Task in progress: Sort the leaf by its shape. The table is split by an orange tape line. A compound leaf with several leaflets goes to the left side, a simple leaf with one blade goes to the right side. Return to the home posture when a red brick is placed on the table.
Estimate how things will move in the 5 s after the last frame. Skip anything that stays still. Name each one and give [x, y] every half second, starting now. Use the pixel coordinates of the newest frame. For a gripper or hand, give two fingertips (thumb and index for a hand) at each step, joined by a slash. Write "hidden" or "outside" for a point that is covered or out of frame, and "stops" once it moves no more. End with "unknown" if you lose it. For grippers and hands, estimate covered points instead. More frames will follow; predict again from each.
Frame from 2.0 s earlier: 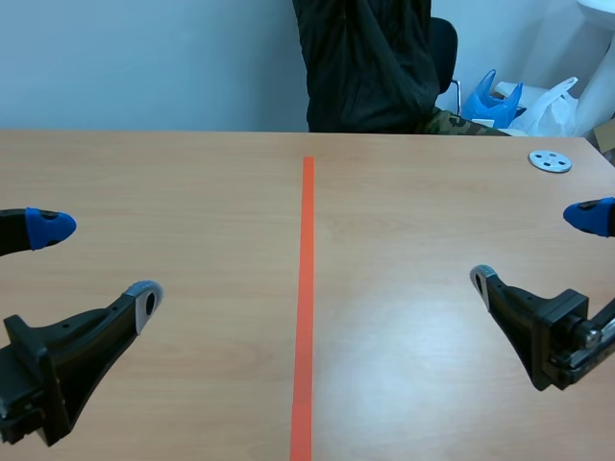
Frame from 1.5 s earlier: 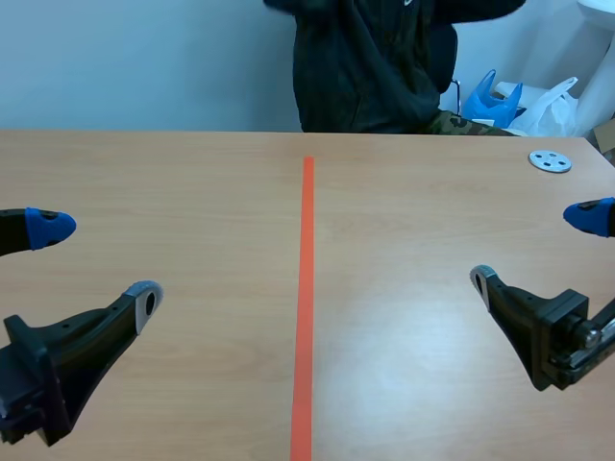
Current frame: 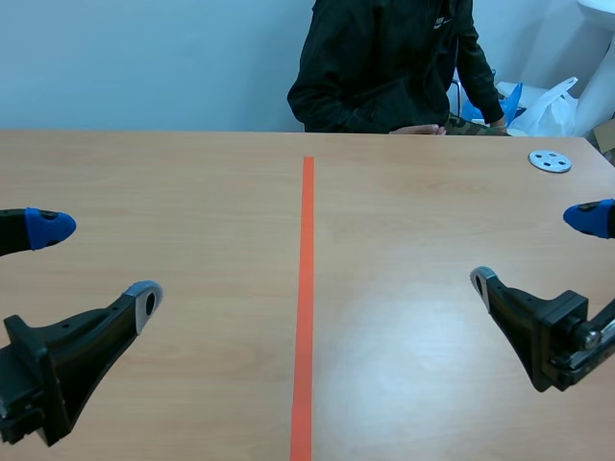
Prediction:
white card with ginkgo leaf: hidden hidden [450, 53] [380, 140] [309, 228] [304, 323] [304, 331] stops
hand on the left: [437, 127]/[445, 132] [438, 109]/[449, 114] [435, 65]/[455, 73] [372, 142]/[368, 158] [309, 219]/[280, 244] [325, 313]/[271, 320] [378, 241]/[317, 265] [443, 118]/[446, 133] [450, 133]/[455, 137] stops
hand on the right: [494, 133]/[504, 140] [508, 98]/[509, 109] [468, 39]/[459, 52] outside outside outside outside outside outside outside outside
robot's left gripper: [64, 226]/[143, 280] [64, 226]/[143, 280] [64, 226]/[143, 280] [64, 226]/[143, 280] [64, 226]/[143, 280] [64, 226]/[143, 280] [64, 226]/[143, 281] [67, 243]/[145, 298] [82, 266]/[150, 337] [120, 299]/[173, 365] [195, 313]/[238, 377]

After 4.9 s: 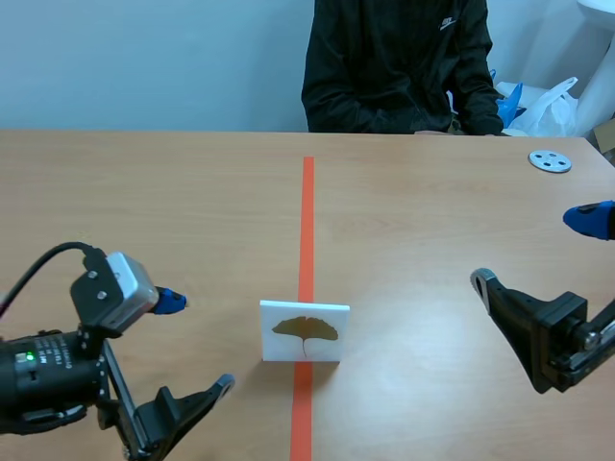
white card with ginkgo leaf: [304, 331] [304, 331] [304, 332] [301, 320] [287, 261] [210, 203] [124, 177] [86, 198] [66, 227] [66, 236] [61, 242]
hand on the right: outside outside outside outside outside outside outside [476, 123]/[486, 129] [474, 127]/[484, 133] [486, 124]/[497, 130] [489, 125]/[499, 131]
robot's left gripper: [180, 306]/[224, 371] [236, 306]/[279, 366] [277, 312]/[309, 357] [290, 329]/[295, 337] [292, 309]/[293, 310] [194, 189]/[195, 189] [108, 199]/[110, 199] [76, 203]/[78, 203] [60, 229]/[61, 229] [59, 237]/[69, 237] outside/[44, 202]
robot's right gripper: [481, 281]/[566, 226] [481, 281]/[566, 226] [481, 281]/[566, 226] [481, 281]/[566, 226] [481, 281]/[566, 226] [481, 281]/[566, 226] [481, 281]/[566, 226] [481, 283]/[566, 228] [482, 285]/[566, 230] [483, 293]/[566, 238] [483, 293]/[566, 238]

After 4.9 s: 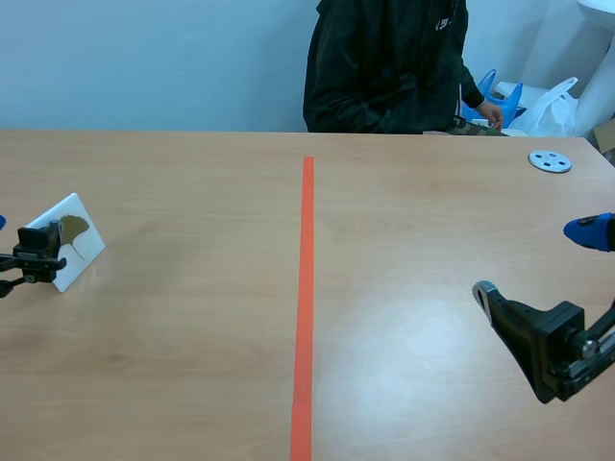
white card with three-lobed leaf: hidden hidden [528, 58] [480, 96] [400, 160] [320, 224] [301, 297] [311, 328] stops
hand on the left: [452, 134]/[458, 138] [449, 134]/[456, 139] [459, 116]/[467, 123] [430, 135]/[430, 147] [376, 180]/[361, 197] [322, 224]/[291, 246] [313, 286]/[276, 303] [382, 207]/[354, 229] [414, 133]/[404, 152] [402, 132]/[408, 137] [397, 132]/[403, 137]
hand on the right: [488, 124]/[499, 130] [491, 132]/[503, 137] [521, 70]/[534, 70] outside outside outside outside outside outside outside outside
robot's left gripper: outside/[48, 220] [37, 167]/[104, 177] [110, 139]/[182, 179] [134, 231]/[210, 280] [143, 249]/[218, 302] [143, 281]/[215, 330] [143, 280]/[215, 329] [143, 280]/[216, 329] [154, 277]/[223, 331] [195, 295]/[252, 347] [230, 299]/[277, 356]

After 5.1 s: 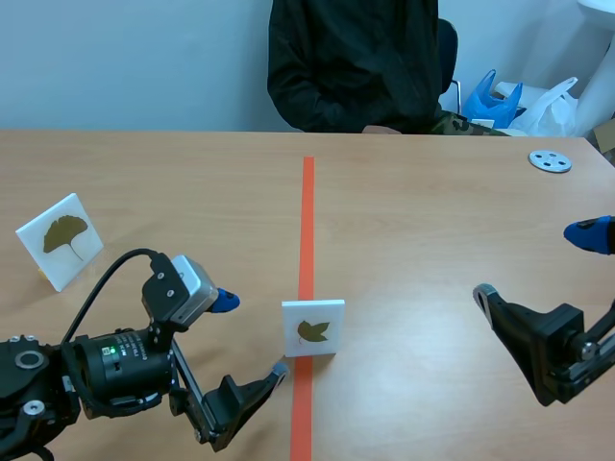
white card with three-lobed leaf: [312, 328] [312, 328] [312, 329] [313, 334] [297, 294] [171, 283] [84, 286] [57, 289] [51, 287] stops
white card with spiky maple leaf: hidden hidden hidden hidden hidden hidden hidden hidden [515, 75] [464, 72] [432, 73]
hand on the left: [396, 132]/[402, 137] [396, 133]/[402, 138] [394, 134]/[402, 139] outside [406, 134]/[411, 139] [441, 133]/[447, 138] outside outside [471, 105]/[465, 117] [444, 87]/[449, 96] [424, 79]/[435, 83]
hand on the right: outside outside outside outside [465, 64]/[485, 84] [463, 98]/[478, 111] [490, 128]/[501, 136] [508, 138]/[519, 144] [510, 88]/[514, 99] [467, 51]/[463, 68] [445, 50]/[437, 65]
robot's left gripper: [234, 304]/[279, 362] [290, 288]/[337, 343] [302, 295]/[329, 327] [315, 322]/[316, 323] [312, 288]/[314, 289] [156, 281]/[158, 281] [70, 258]/[73, 258] [57, 275]/[59, 274] [45, 273]/[47, 272] [37, 278]/[46, 276] [7, 257]/[60, 247]

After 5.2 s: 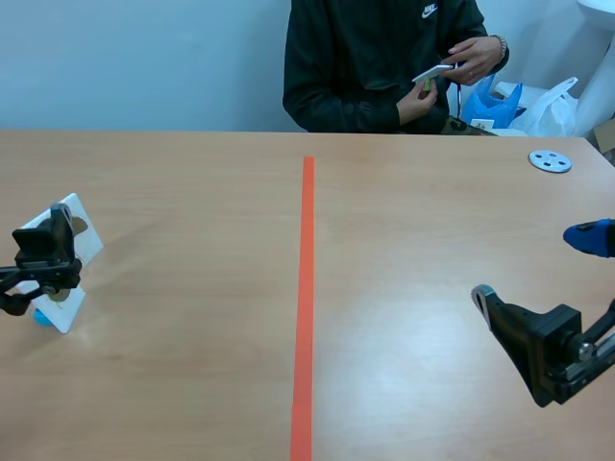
white card with spiky maple leaf: [432, 75] [441, 80] [370, 142] [313, 287] [303, 325] stops
hand on the left: [423, 82]/[433, 85] [428, 90]/[444, 90] [363, 139]/[363, 163] [324, 277]/[295, 296] [349, 265]/[319, 278] [460, 93]/[461, 104] [449, 122]/[453, 133] stops
robot's left gripper: outside/[51, 207] [90, 192]/[171, 232] [108, 240]/[186, 284] [140, 258]/[218, 304] [140, 257]/[218, 303] [139, 264]/[216, 310] [172, 284]/[240, 331] [219, 302]/[276, 354] [250, 298]/[301, 348] [263, 299]/[311, 351] [276, 305]/[319, 355]

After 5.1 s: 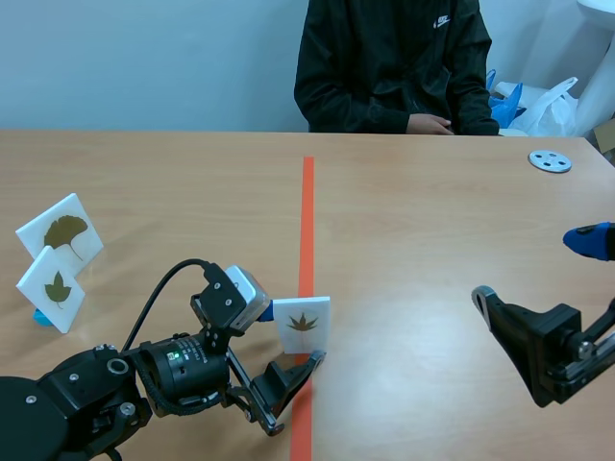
white card with spiky maple leaf: [303, 325] [308, 327] [328, 333] [268, 308] [180, 286] [103, 293] [69, 304] [47, 321] [30, 340] stops
robot's left gripper: [281, 311]/[313, 349] [301, 334]/[313, 349] [319, 343]/[320, 344] [301, 282]/[302, 283] [172, 316]/[173, 316] [93, 294]/[94, 294] [66, 313]/[67, 313] [35, 331]/[36, 330] [26, 352]/[28, 351] outside/[51, 337] outside/[26, 240]

